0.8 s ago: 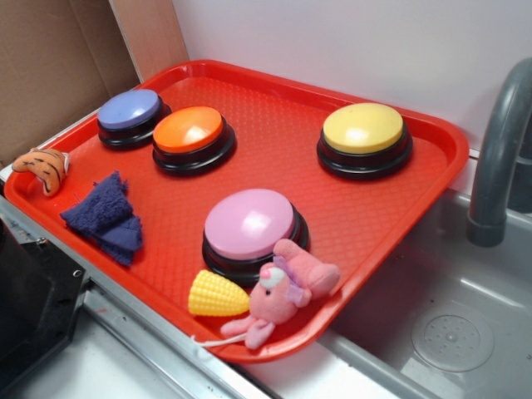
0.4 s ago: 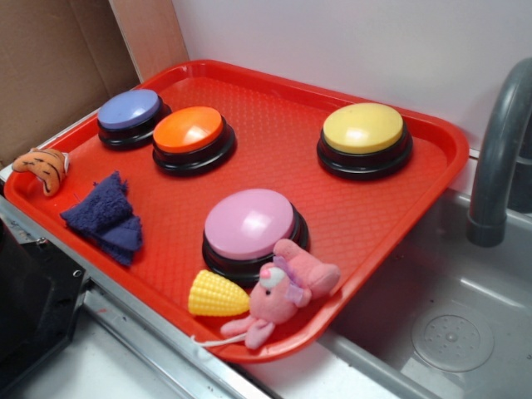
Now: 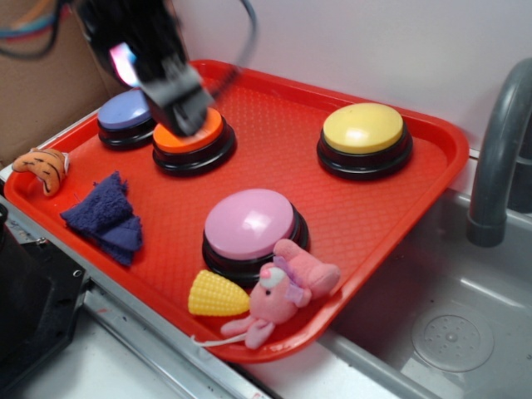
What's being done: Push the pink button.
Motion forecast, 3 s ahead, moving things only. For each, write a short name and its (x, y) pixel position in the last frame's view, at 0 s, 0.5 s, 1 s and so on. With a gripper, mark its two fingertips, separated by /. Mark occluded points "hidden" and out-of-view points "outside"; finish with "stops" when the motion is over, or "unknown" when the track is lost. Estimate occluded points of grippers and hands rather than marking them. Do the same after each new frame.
robot's right gripper: (138, 80)/(179, 117) (177, 124)/(219, 170) (226, 174)/(266, 220) (239, 191)/(282, 233) (203, 135)/(245, 177) (161, 99)/(206, 128) (138, 74)/(186, 102)

